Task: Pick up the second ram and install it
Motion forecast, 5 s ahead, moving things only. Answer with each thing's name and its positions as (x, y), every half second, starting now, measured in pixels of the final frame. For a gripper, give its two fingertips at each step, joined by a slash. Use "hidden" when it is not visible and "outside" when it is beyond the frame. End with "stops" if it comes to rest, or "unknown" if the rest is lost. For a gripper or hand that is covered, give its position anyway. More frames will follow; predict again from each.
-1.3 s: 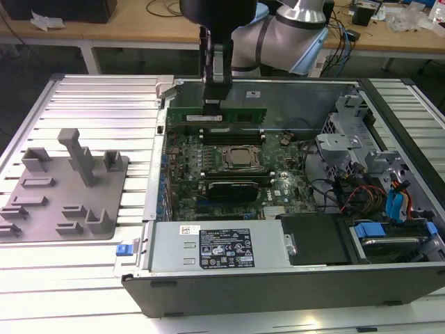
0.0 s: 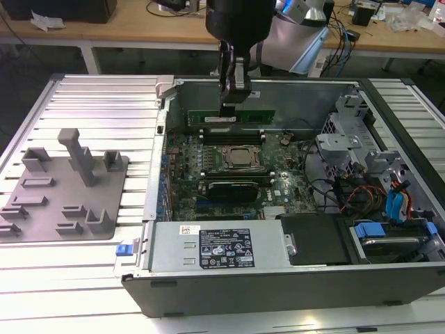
green RAM stick: (231, 117) (233, 120) (235, 122) (237, 125) (238, 129) (238, 134) (237, 139) (236, 144) (236, 146) stops
gripper: (223, 125)/(223, 125) (226, 125)/(226, 125) (228, 127)/(228, 127) (231, 131)/(231, 131) (230, 136)/(230, 136) (230, 143)/(230, 143) (229, 149)/(229, 149) (229, 152)/(229, 152) (228, 154)/(228, 154) (228, 155)/(228, 155) (227, 158)/(227, 158)

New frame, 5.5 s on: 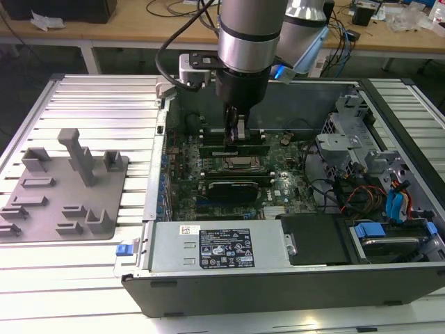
green RAM stick: (234, 151) (234, 151) (234, 152) (234, 152) (234, 155) (234, 158) (233, 162) (233, 164) (234, 166) stops
gripper: (226, 159)/(226, 159) (226, 159)/(226, 159) (226, 159)/(226, 159) (226, 159)/(226, 159) (226, 162)/(226, 162) (225, 166)/(225, 166) (225, 169)/(225, 169) (225, 172)/(225, 172) (226, 174)/(226, 174) (230, 175)/(230, 175) (230, 175)/(230, 175)

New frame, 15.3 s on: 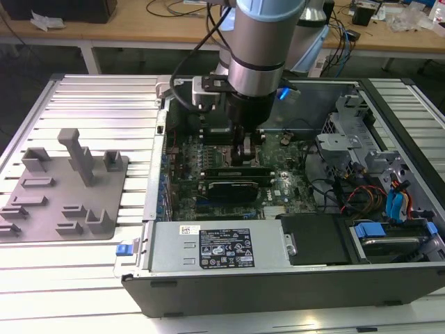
gripper: (232, 168)/(233, 173) (239, 168)/(240, 173) (240, 170)/(240, 170) (240, 170)/(240, 170) (240, 170)/(240, 170) (240, 170)/(240, 170) (243, 170)/(243, 170) (255, 170)/(255, 170) (267, 170)/(267, 170) (267, 172)/(267, 172) (265, 175)/(265, 175)

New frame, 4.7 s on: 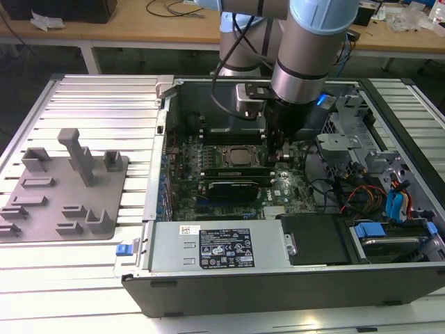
gripper: (266, 173)/(266, 173) (264, 175)/(264, 175) (264, 177)/(264, 177) (264, 178)/(264, 178) (265, 173)/(265, 173) (264, 173)/(264, 173) (251, 173)/(251, 173) (242, 173)/(242, 173) (231, 173)/(231, 173) (226, 174)/(226, 174) (223, 175)/(223, 175)

